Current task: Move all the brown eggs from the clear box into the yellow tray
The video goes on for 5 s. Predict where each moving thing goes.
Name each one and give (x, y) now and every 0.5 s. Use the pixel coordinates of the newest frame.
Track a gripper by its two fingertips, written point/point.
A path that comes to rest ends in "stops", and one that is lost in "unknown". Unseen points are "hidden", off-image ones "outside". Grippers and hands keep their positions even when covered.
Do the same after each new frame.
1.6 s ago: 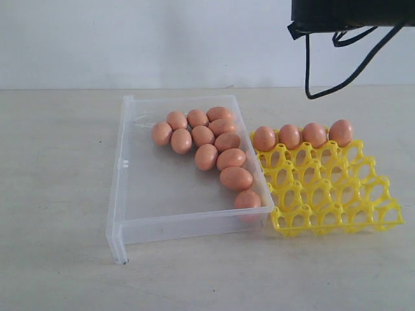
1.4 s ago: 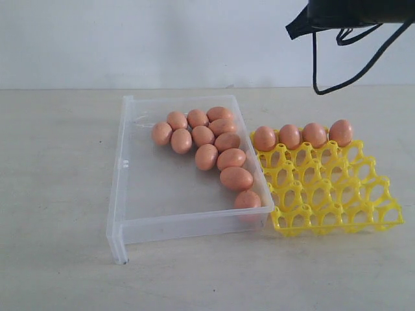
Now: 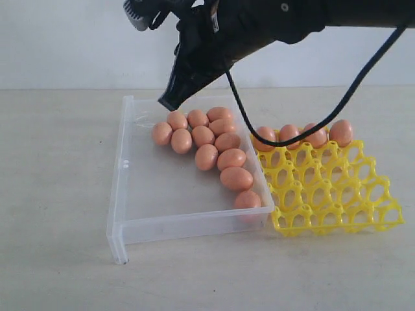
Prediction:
brown egg: (236, 178) (236, 178) (236, 178) (236, 178) (237, 180) (236, 181) (213, 138) (211, 85) (286, 121) (276, 131) (272, 140)
robot's right gripper: (184, 66)/(184, 66) (216, 178)/(219, 171) (218, 193)/(228, 165) (219, 185)/(229, 153) (220, 189)/(231, 153) (228, 198)/(237, 173) (186, 148)/(205, 128) (295, 56)/(327, 56) (274, 122)/(288, 116) (264, 133)/(279, 126) (266, 134)/(282, 126)

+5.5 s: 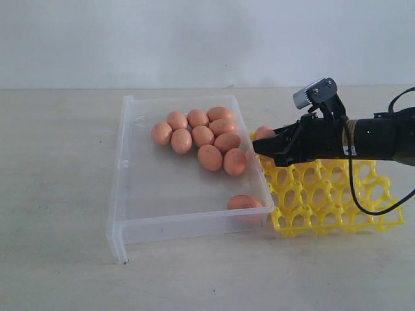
brown egg: (210, 157) (210, 157) (210, 157) (210, 157) (210, 157) (210, 157) (209, 158) (208, 159) (216, 132) (295, 51) (326, 63)
robot's right gripper: (255, 146)/(270, 136) (259, 145)/(277, 135) (259, 140)/(278, 131) (259, 47)/(259, 47) (240, 71)/(240, 71) (193, 129)/(215, 113) (192, 160)/(215, 144) (195, 169)/(215, 155) (166, 142)/(189, 132) (308, 32)/(343, 29) (311, 55)/(322, 58)

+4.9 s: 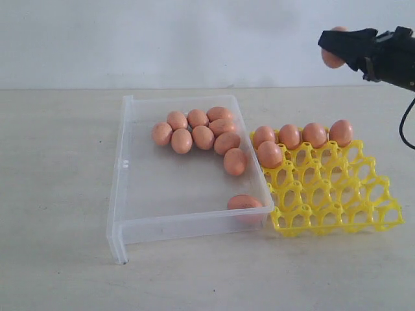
brown egg: (335, 47) (290, 128) (293, 136) (294, 136) (295, 138) (297, 146) (299, 153) stops
brown egg: (227, 143) (227, 143) (227, 143) (227, 143) (227, 143) (227, 143) (227, 143) (227, 143) (227, 143) (226, 145) (223, 159)
brown egg: (203, 137) (203, 137) (203, 137) (203, 137) (203, 137) (203, 137) (203, 137) (203, 137) (203, 137) (203, 139) (206, 149)
brown egg: (235, 161) (235, 161) (235, 161) (235, 161) (235, 161) (235, 161) (235, 161) (235, 161) (235, 161) (235, 164) (235, 178)
robot's right gripper: (321, 37)/(334, 42) (274, 128)/(290, 120) (281, 137)/(298, 131) (281, 133)/(298, 127) (281, 130)/(299, 124) (277, 132)/(300, 125) (268, 48)/(271, 48) (199, 102)/(199, 101) (153, 127)/(187, 120) (162, 129)/(190, 123) (171, 137)/(198, 132)

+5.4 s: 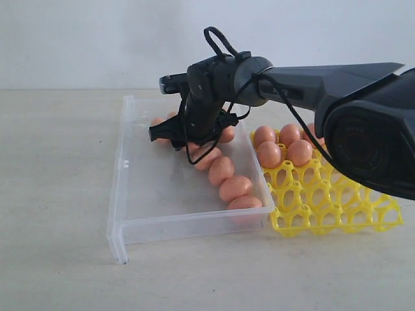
brown egg: (187, 141) (170, 143) (154, 58) (237, 47) (287, 50) (319, 72) (328, 119) (321, 142) (322, 142) (322, 142) (323, 150)
brown egg: (160, 130) (156, 128) (148, 126) (161, 132) (168, 137) (180, 149) (188, 153) stops
brown egg: (222, 133) (214, 139) stops
robot's right gripper: (178, 147)/(200, 142) (159, 148)/(181, 143) (133, 66)/(163, 59) (218, 42)/(233, 49) (275, 32)/(291, 36) (299, 69)/(310, 72) (312, 127)/(323, 126) (310, 146)/(326, 142) (308, 140)/(325, 136) (309, 142)/(325, 138) (306, 134)/(328, 131)

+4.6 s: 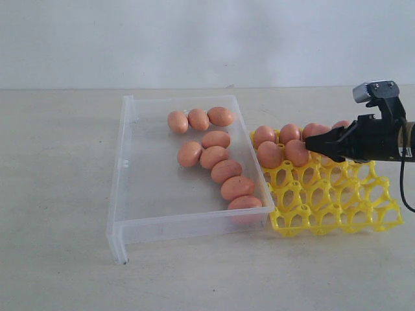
brown egg: (322, 142) (323, 150) stops
brown egg: (226, 172) (226, 172) (226, 172) (226, 172) (226, 172) (226, 172) hidden (184, 148) (128, 99) (247, 55) hidden
brown egg: (189, 154) (189, 154) (189, 154) (189, 154) hidden (189, 154) (174, 152) hidden (176, 140) stops
brown egg: (214, 157) (214, 157) (214, 157) (214, 157) (214, 157) (214, 157) (200, 144) (202, 142) (202, 140) stops
brown egg: (215, 140) (215, 140) (215, 140) (215, 140) (215, 140) (215, 140) hidden (220, 132) stops
robot's right gripper: (308, 142)/(325, 138) (307, 128)/(329, 126) (303, 18)/(303, 18) (223, 64)/(223, 64) (187, 188)/(189, 159) (227, 170)/(229, 144) (219, 193)/(223, 170) (197, 187)/(209, 172) (84, 63)/(113, 68) (225, 82)/(256, 65) outside

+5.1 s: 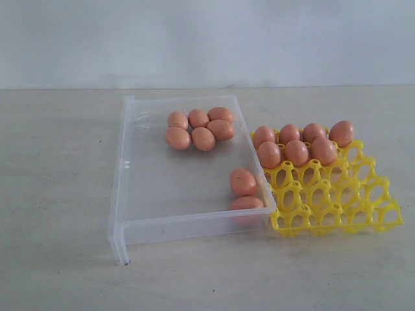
brown egg: (296, 153) (296, 153) (294, 152) (292, 152) (292, 151) stops
brown egg: (324, 151) (324, 151) (321, 150) (318, 149) (317, 148) (316, 147) stops
brown egg: hidden (379, 100) (360, 120) (341, 140) (346, 136) (351, 132) (350, 132) (339, 144) stops
yellow egg tray: (326, 185) (326, 185) (324, 183) (322, 182) (321, 181) (321, 180) stops
robot's right gripper: outside (363, 94)/(374, 102) (346, 134)/(355, 139) (325, 145)/(338, 143) (329, 137)/(346, 134) (337, 133)/(355, 129) (333, 132)/(353, 128) (326, 136)/(348, 130) (320, 14)/(322, 15) (251, 69)/(251, 69) (165, 124)/(172, 119)

